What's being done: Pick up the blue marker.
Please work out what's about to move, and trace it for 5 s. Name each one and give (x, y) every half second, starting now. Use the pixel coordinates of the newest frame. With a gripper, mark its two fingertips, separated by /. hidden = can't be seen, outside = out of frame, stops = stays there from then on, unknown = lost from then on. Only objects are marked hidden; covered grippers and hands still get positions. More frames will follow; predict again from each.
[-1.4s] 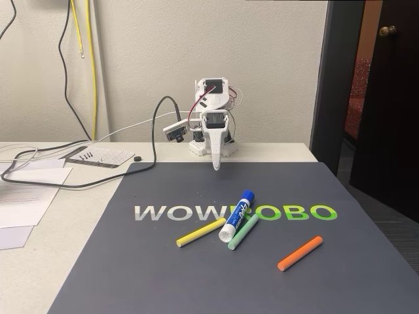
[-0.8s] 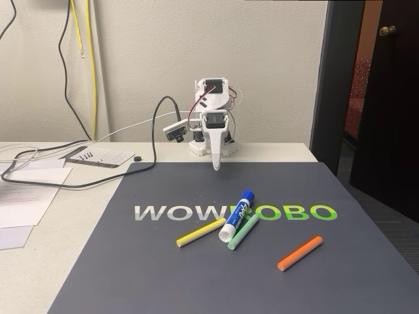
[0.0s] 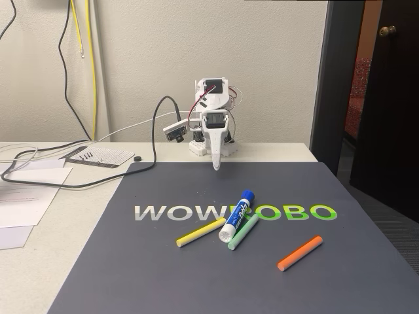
blue marker: (237, 216) (237, 216) (237, 216) (237, 216) (237, 216) (235, 215) (226, 213) (225, 210) (228, 210) (234, 181) (237, 117)
yellow chalk stick: (201, 232) (201, 232) (201, 232) (201, 232) (201, 232) (200, 232) (195, 228) (189, 224) stops
green chalk stick: (244, 232) (244, 232) (244, 232) (244, 232) (244, 232) (242, 232) (230, 231) (231, 231) (256, 235) (276, 238) (283, 239)
gripper: (217, 170)/(217, 170) (222, 158)/(229, 151) (231, 170)/(257, 168) (230, 198)/(261, 198) (223, 214)/(256, 217) (223, 219)/(247, 222) (224, 219)/(234, 220) (224, 217)/(234, 218) (231, 208)/(237, 209) (239, 193)/(245, 194) (249, 110)/(251, 107)

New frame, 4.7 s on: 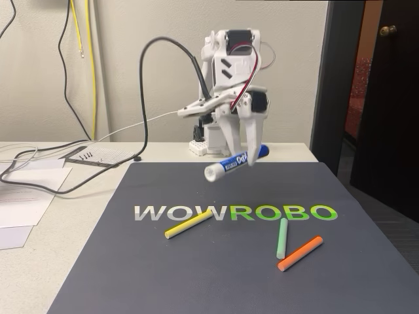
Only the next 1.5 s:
blue marker: (237, 162) (236, 88) (222, 93) (213, 97)
gripper: (243, 166)/(248, 166) (246, 95)/(246, 91) (224, 105)/(224, 101) unknown

